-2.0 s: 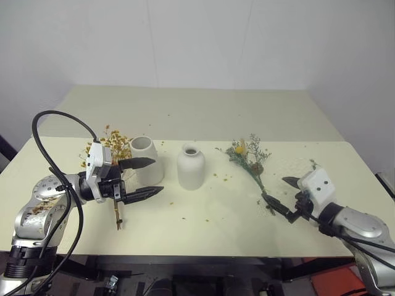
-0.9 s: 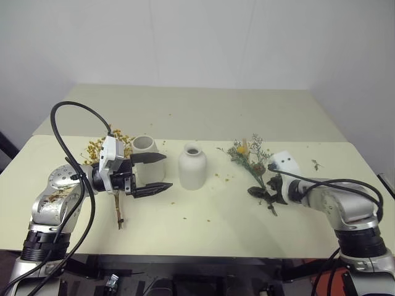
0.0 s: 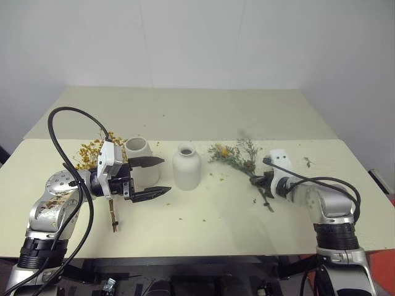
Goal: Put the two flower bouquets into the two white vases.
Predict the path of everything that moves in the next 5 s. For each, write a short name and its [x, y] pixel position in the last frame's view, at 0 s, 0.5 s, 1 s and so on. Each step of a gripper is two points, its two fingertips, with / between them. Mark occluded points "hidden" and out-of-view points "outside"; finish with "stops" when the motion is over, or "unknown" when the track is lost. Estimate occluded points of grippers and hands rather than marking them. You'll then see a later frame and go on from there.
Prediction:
green bouquet with pinecone: [242, 163] [247, 60] [157, 57] [156, 76] [153, 97] [151, 105] [149, 112] [148, 114] [147, 114] [149, 113] [151, 112]
left gripper: [165, 160]/[172, 187] [162, 160]/[170, 187] [159, 160]/[167, 187] [156, 157]/[165, 185] [155, 152]/[164, 181] [141, 145]/[154, 172] [128, 137]/[144, 163] [100, 150]/[121, 169] [78, 165]/[103, 177] [91, 154]/[116, 170] [112, 132]/[133, 160]
right gripper: [254, 177]/[250, 179] [251, 98]/[245, 100] [175, 97]/[170, 99] [178, 108]/[168, 111] [180, 119]/[164, 124] [200, 126]/[184, 138] [221, 134]/[203, 151] [215, 142]/[202, 165] [198, 146]/[187, 171] [178, 128]/[162, 147] [174, 124]/[159, 140]

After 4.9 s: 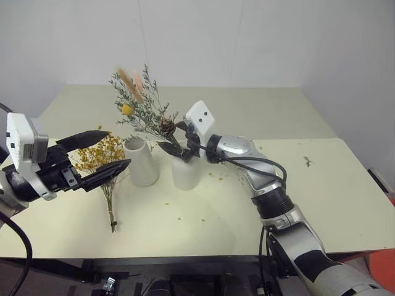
green bouquet with pinecone: [149, 113] [157, 105] [175, 95] [189, 92] [181, 93] [180, 107] [179, 119] stops
left gripper: [109, 133]/[131, 160] [122, 130]/[141, 157] [133, 128]/[149, 155] [140, 126]/[154, 152] [142, 125]/[156, 152] [144, 125]/[157, 152] [146, 125]/[158, 152] [126, 130]/[142, 156] [79, 144]/[107, 161] [77, 169]/[102, 175] [95, 181]/[111, 185]
right gripper: [175, 125]/[157, 143] [172, 123]/[164, 130] [182, 117]/[176, 121] [194, 116]/[185, 120] [188, 120]/[176, 125] [192, 129]/[175, 137] [207, 140]/[186, 157] [223, 136]/[209, 162] [207, 92]/[196, 122] [164, 78]/[156, 112] [154, 97]/[149, 130]

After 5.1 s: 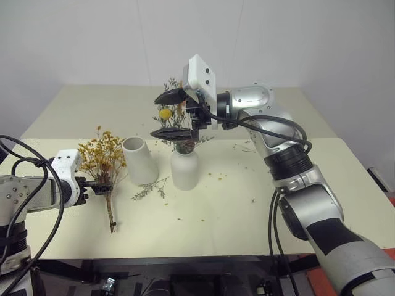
yellow flower bouquet: [104, 167] [106, 168] [87, 113] [96, 47] [123, 43] [122, 49] [117, 61] [113, 74] [118, 107] [118, 116] [118, 118]
left gripper: [99, 183]/[113, 187] [106, 186]/[111, 190] [86, 143]/[92, 146] [101, 85]/[107, 87] [129, 77]/[134, 78] [133, 85]/[138, 86] [133, 100]/[138, 101] [131, 112]/[142, 116] [117, 125]/[143, 136] [110, 134]/[138, 149] [107, 140]/[131, 161]
right gripper: [154, 102]/[150, 134] [156, 107]/[152, 139] [157, 110]/[152, 142] [158, 114]/[153, 145] [159, 113]/[152, 145] [161, 113]/[154, 144] [163, 114]/[155, 145] [163, 116]/[155, 147] [163, 119]/[156, 150] [182, 122]/[173, 151] [213, 124]/[201, 151]

